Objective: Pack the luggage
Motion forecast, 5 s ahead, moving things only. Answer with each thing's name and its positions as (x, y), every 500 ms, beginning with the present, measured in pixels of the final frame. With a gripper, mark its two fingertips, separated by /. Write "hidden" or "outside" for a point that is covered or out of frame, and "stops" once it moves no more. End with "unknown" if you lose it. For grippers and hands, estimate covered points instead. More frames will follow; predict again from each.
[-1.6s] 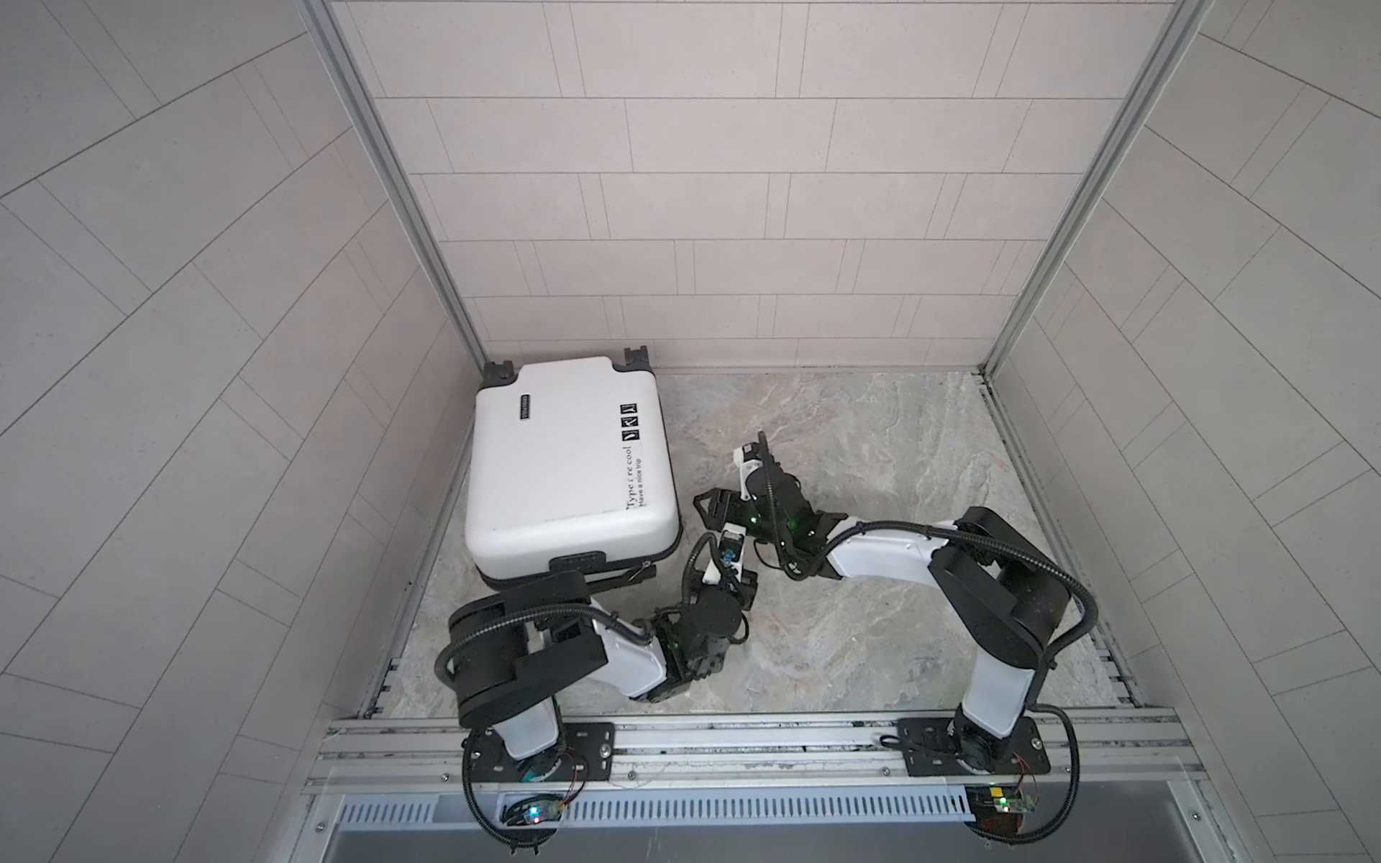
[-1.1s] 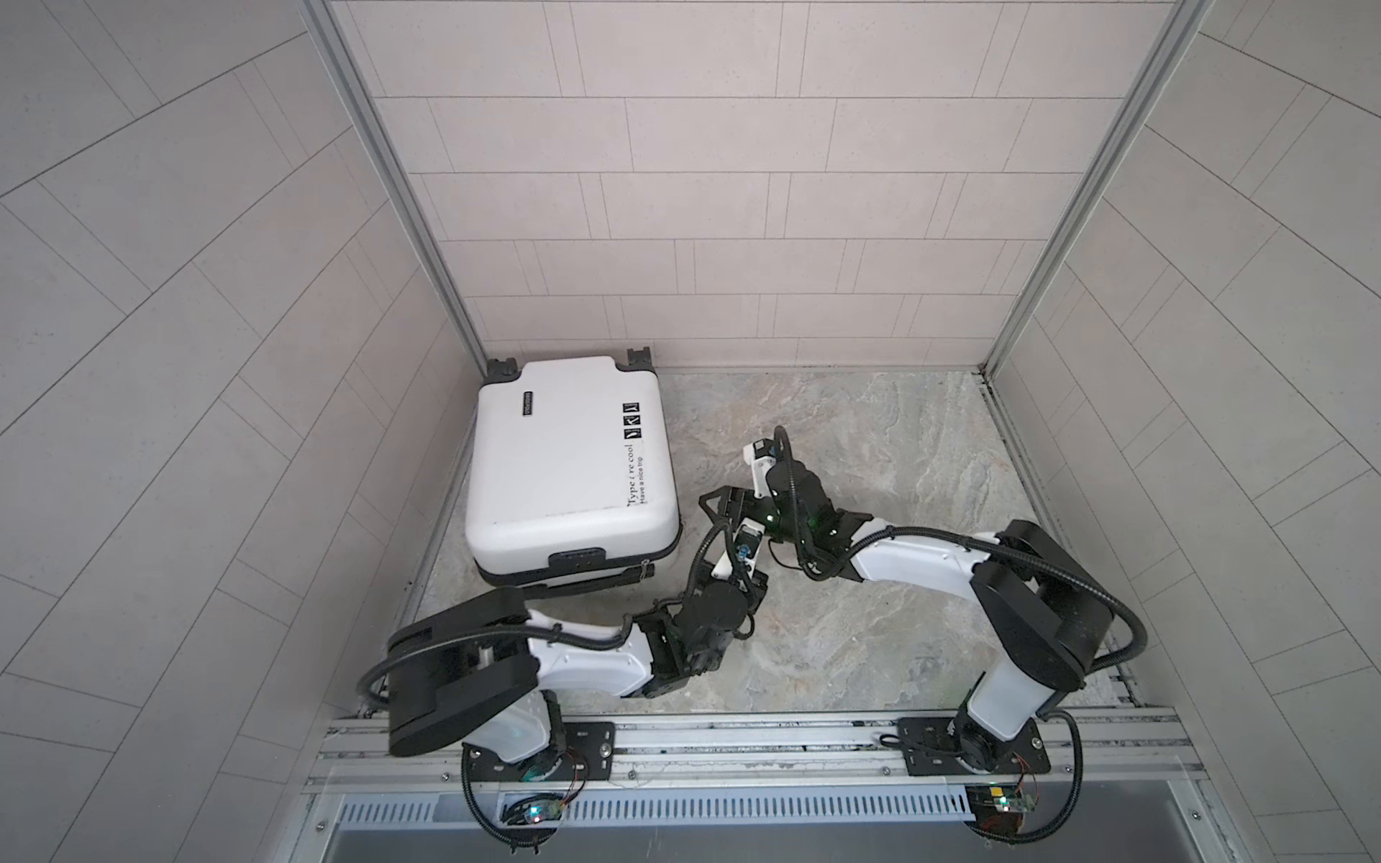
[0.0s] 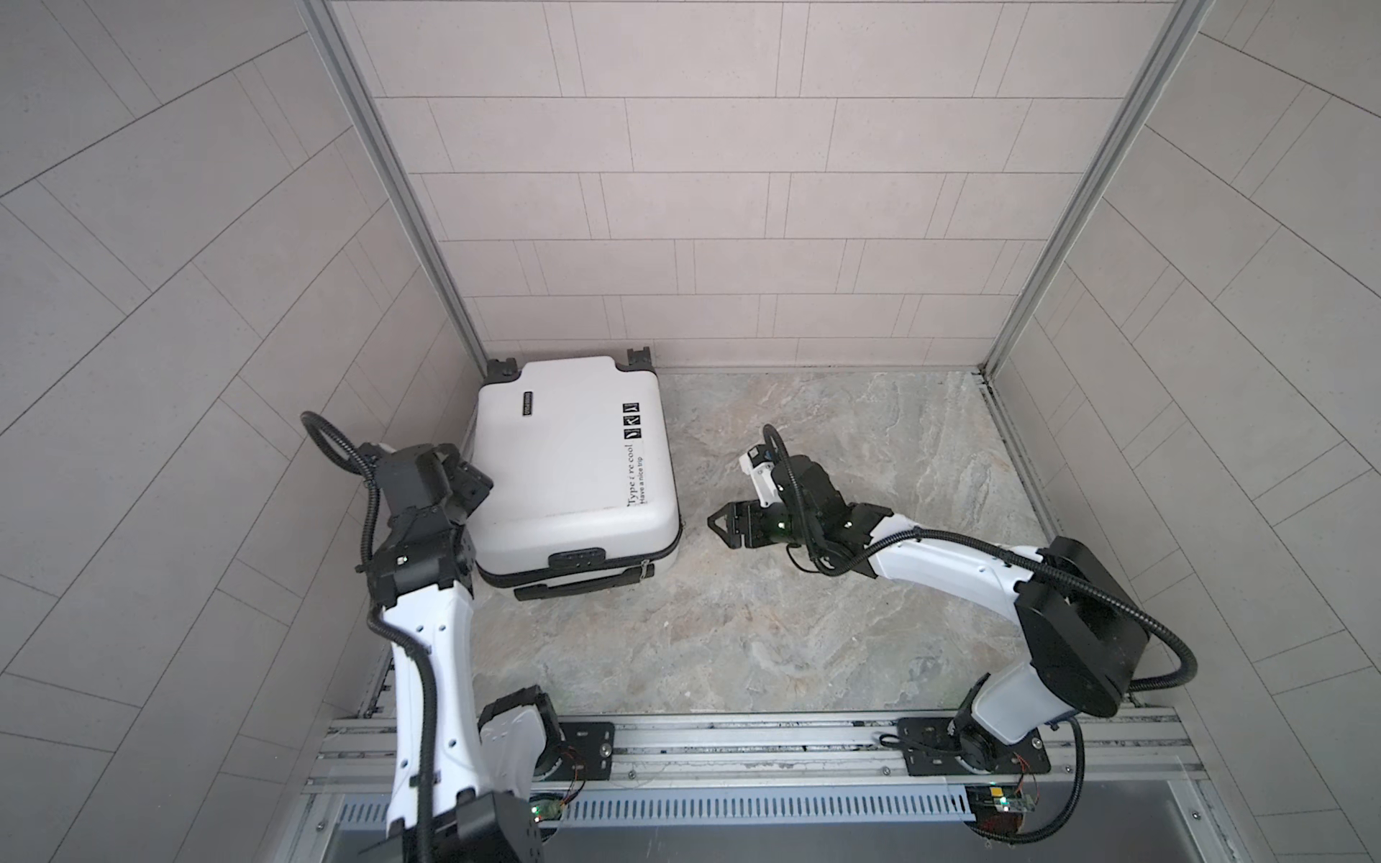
white hard-shell suitcase: (572, 472) (598, 468) (633, 461) (693, 450) (703, 449) (703, 449) (703, 449) (703, 449) (703, 447) (703, 441) (707, 436)
left gripper: (488, 483)/(481, 492) (504, 476)/(499, 485) (533, 467)/(529, 476) (594, 458)/(591, 470) (607, 481)/(610, 497) (665, 547)/(671, 557) (697, 563)/(710, 565) (695, 554)/(708, 554) (696, 553)/(709, 553) (700, 548)/(713, 548) (707, 546)/(722, 546)
right gripper: (708, 520)/(729, 546) (719, 497)/(729, 525) (739, 479)/(741, 510) (796, 482)/(798, 514) (823, 504)/(835, 526) (798, 540)/(815, 577) (770, 554)/(790, 600) (762, 563)/(781, 606) (753, 560)/(769, 598) (761, 544)/(769, 571) (771, 529)/(776, 543)

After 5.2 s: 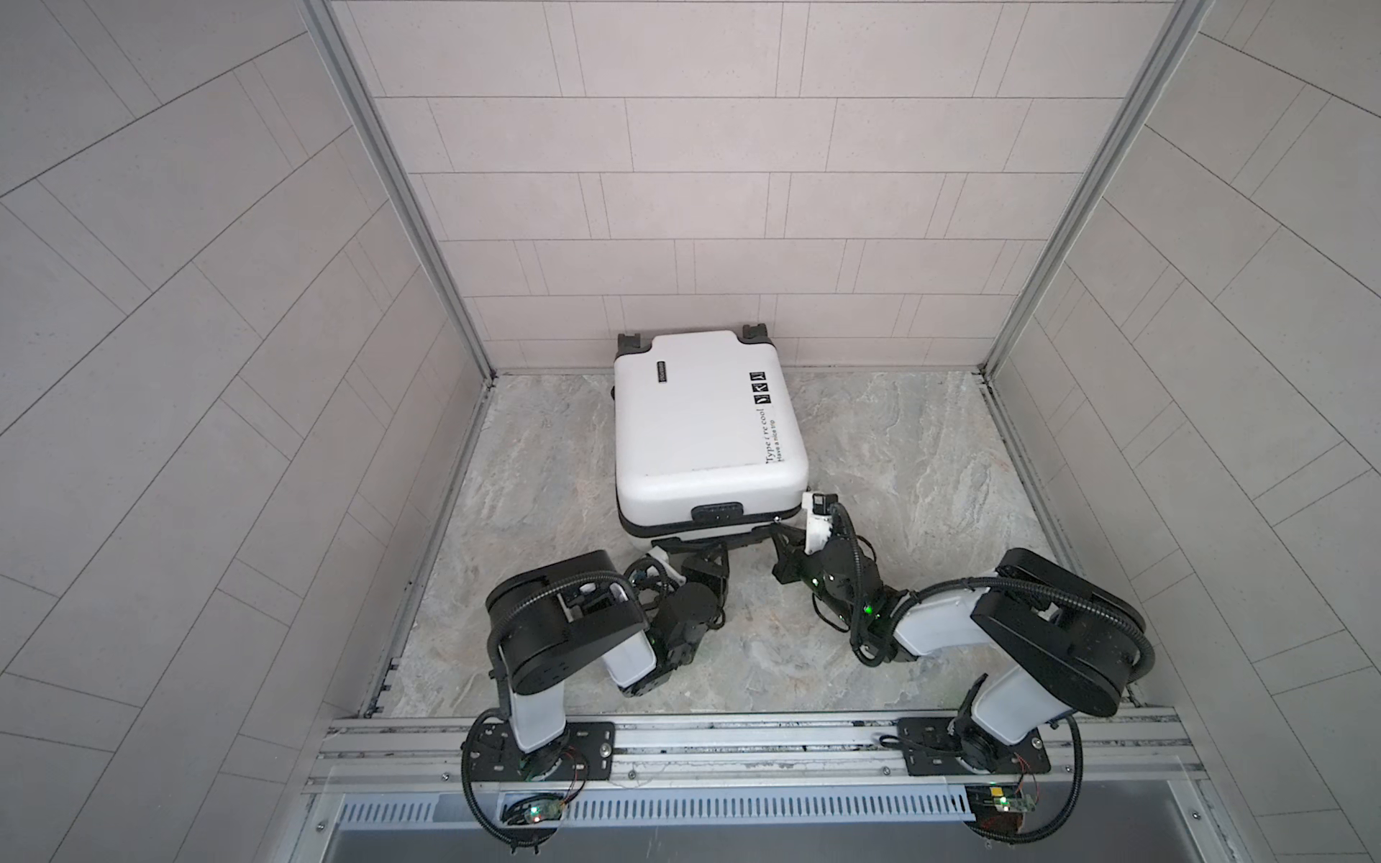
left gripper: (710, 546)/(725, 546) (712, 548)/(727, 548) (711, 549)/(726, 549) (709, 551)/(724, 551) (706, 554)/(721, 554) (703, 557)/(719, 557) (684, 565)/(699, 565) stops
right gripper: (773, 526)/(777, 537) (785, 524)/(788, 533) (792, 522)/(794, 530) (798, 519)/(800, 528) (802, 515)/(804, 524) (807, 511)/(809, 520) (837, 504)/(844, 541) (794, 544)/(816, 587) (769, 553)/(788, 590) (764, 548)/(775, 570) (766, 545)/(771, 557)

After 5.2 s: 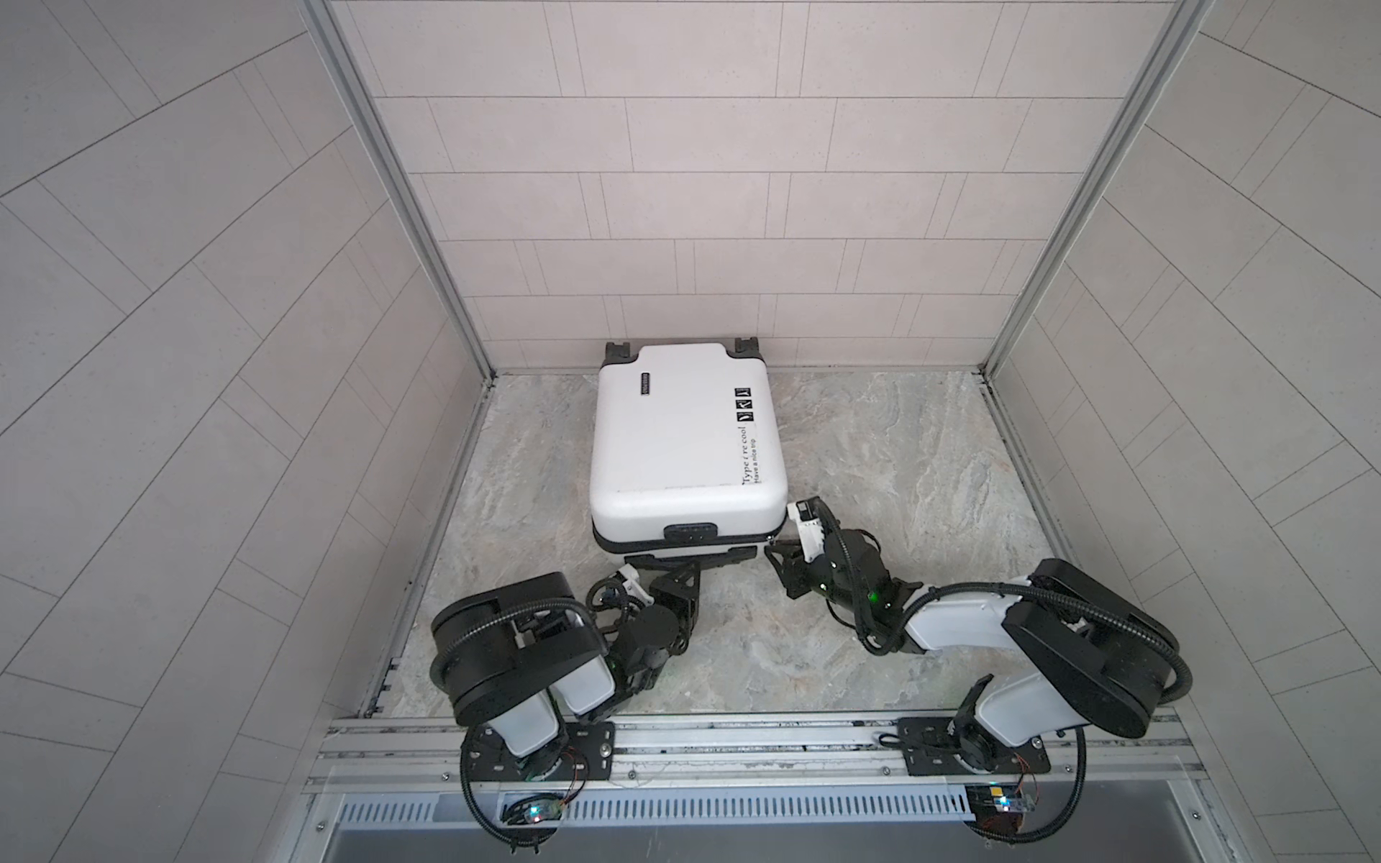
left gripper: (684, 563)/(699, 563) (684, 563)/(699, 563) (688, 564)/(703, 564) (697, 565)/(712, 565) (695, 563)/(710, 563) (686, 563)/(701, 563) (677, 563)/(692, 563) (705, 530)/(716, 558) (576, 421)/(596, 460) (552, 425)/(550, 440) (611, 406)/(606, 419)
right gripper: (766, 544)/(770, 554) (764, 541)/(769, 552) (767, 540)/(773, 550) (779, 531)/(783, 542) (779, 527)/(781, 536) (791, 514)/(795, 523) (785, 504)/(790, 513) (821, 487)/(832, 515) (824, 460)/(835, 492) (794, 451)/(816, 479) (794, 442)/(816, 468)

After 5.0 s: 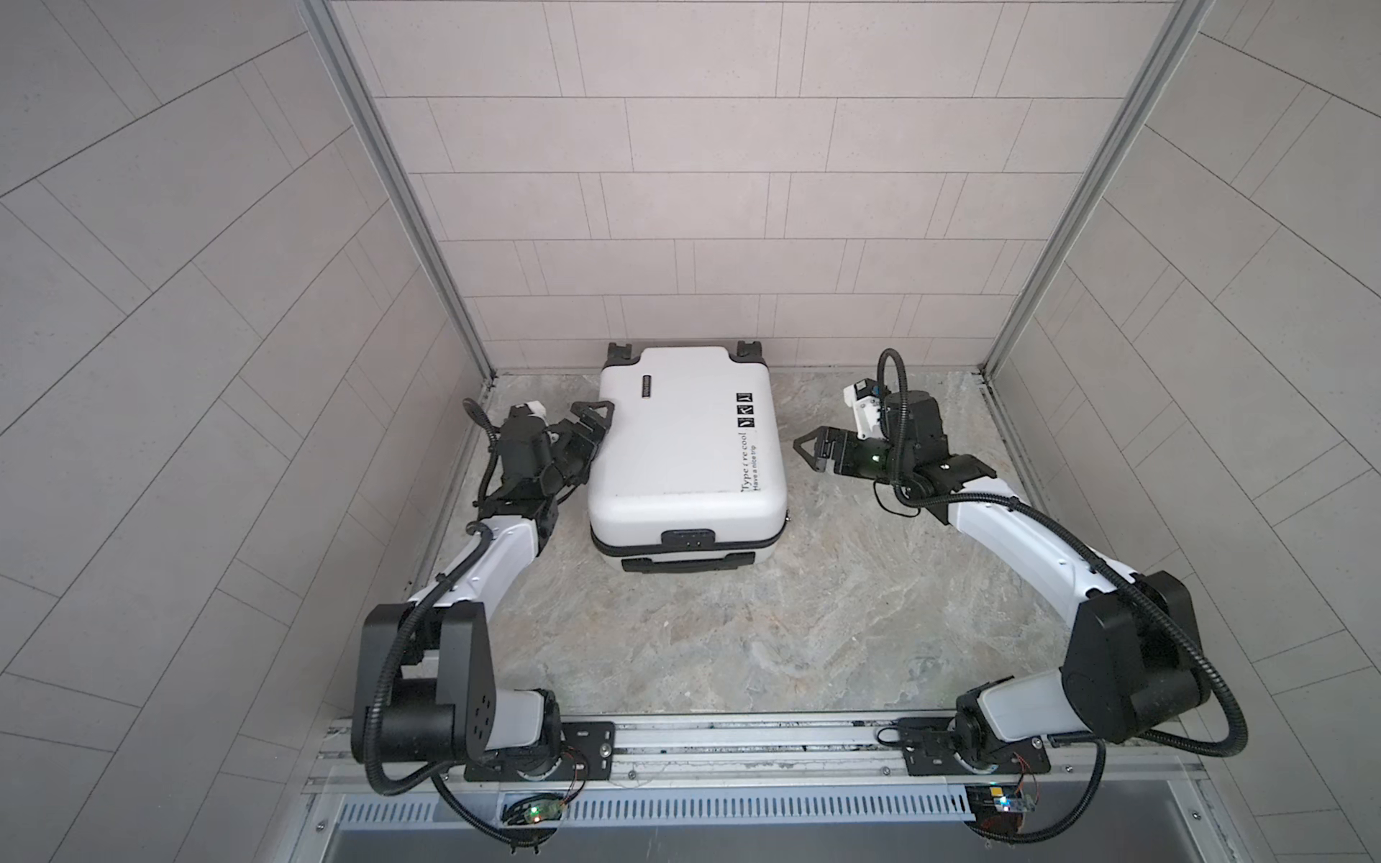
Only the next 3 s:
white hard-shell suitcase: (686, 455) (742, 451) (764, 449) stops
left gripper: (611, 406)/(606, 419) (655, 393)/(653, 409) (616, 435)/(642, 443) (520, 513)/(593, 505) (520, 506)/(593, 497) (520, 499)/(592, 488) (520, 494)/(591, 483)
right gripper: (794, 442)/(816, 468) (845, 415)/(857, 442) (885, 445)/(921, 465) (917, 513)/(999, 520) (907, 509)/(988, 514) (897, 504)/(977, 508) (891, 501)/(971, 505)

